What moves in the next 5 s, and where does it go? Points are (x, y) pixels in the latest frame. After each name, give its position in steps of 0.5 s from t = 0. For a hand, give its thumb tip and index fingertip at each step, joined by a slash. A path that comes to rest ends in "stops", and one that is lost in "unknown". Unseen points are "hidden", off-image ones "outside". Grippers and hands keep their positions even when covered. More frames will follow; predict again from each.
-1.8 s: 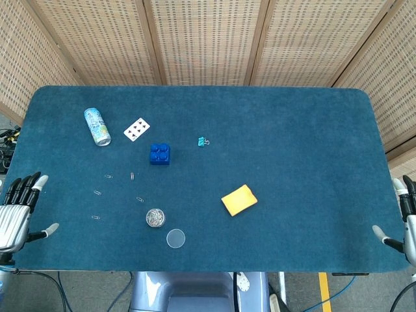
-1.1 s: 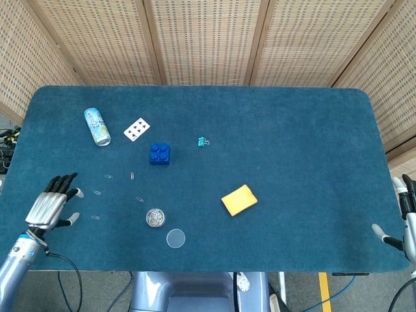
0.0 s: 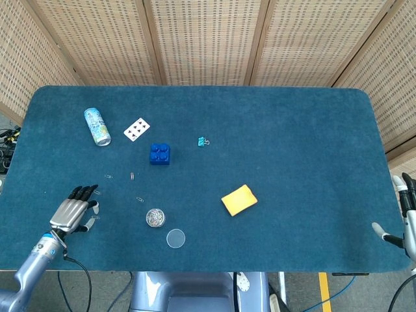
small paper clip: (96, 217) (96, 217) (96, 218) (100, 214) (124, 210) (151, 216) (154, 219) stops
left robot hand: (94, 219)/(97, 213) (95, 220)/(98, 214) (95, 220)/(94, 218) (101, 216)/(99, 214) (124, 212)/(123, 209) (150, 217)/(151, 215) (154, 221)/(155, 217) (151, 223)/(162, 195) (127, 208)/(138, 175) (104, 194)/(106, 175) (100, 193)/(101, 183)

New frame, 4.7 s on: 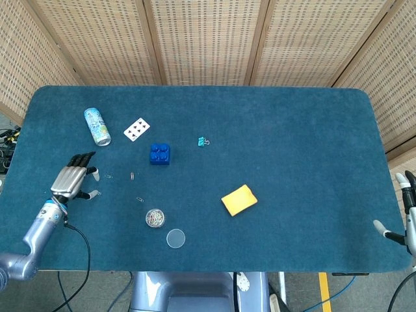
small paper clip: (98, 192) (98, 192) (98, 192) (98, 192) (97, 193) (96, 194) (96, 192) (108, 194) (137, 207) (152, 220) (153, 219)
left robot hand: (98, 192)/(98, 179) (102, 194)/(103, 186) (98, 193)/(99, 188) (98, 195)/(99, 190) (98, 195)/(98, 191) (97, 196)/(97, 193) (97, 193)/(96, 191) (109, 195)/(109, 193) (138, 208)/(137, 206) (152, 222)/(153, 218) (151, 224)/(158, 214)

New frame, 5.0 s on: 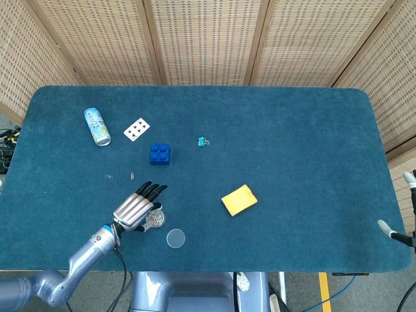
small paper clip: (109, 176) hidden (109, 176) (109, 176) (109, 176) (109, 176) (108, 177) (108, 177) (114, 177) (129, 185) (148, 205)
left robot hand: (151, 224)/(158, 214) (139, 213)/(148, 194) (114, 192)/(119, 176) (106, 181)/(107, 170) (108, 179)/(109, 171) (110, 179)/(111, 172) (110, 178)/(109, 174) (109, 178)/(108, 175) (115, 178)/(114, 176) (131, 186)/(129, 184) (148, 206)/(148, 203)

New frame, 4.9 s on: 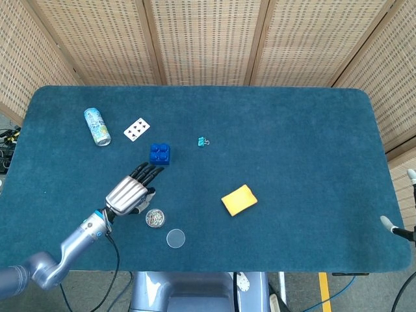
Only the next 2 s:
small paper clip: (147, 201) (150, 217) (152, 217) stops
left robot hand: (148, 203)/(148, 200) (150, 219)/(151, 215) (152, 222)/(160, 209) (149, 222)/(163, 196) (132, 208)/(143, 166)

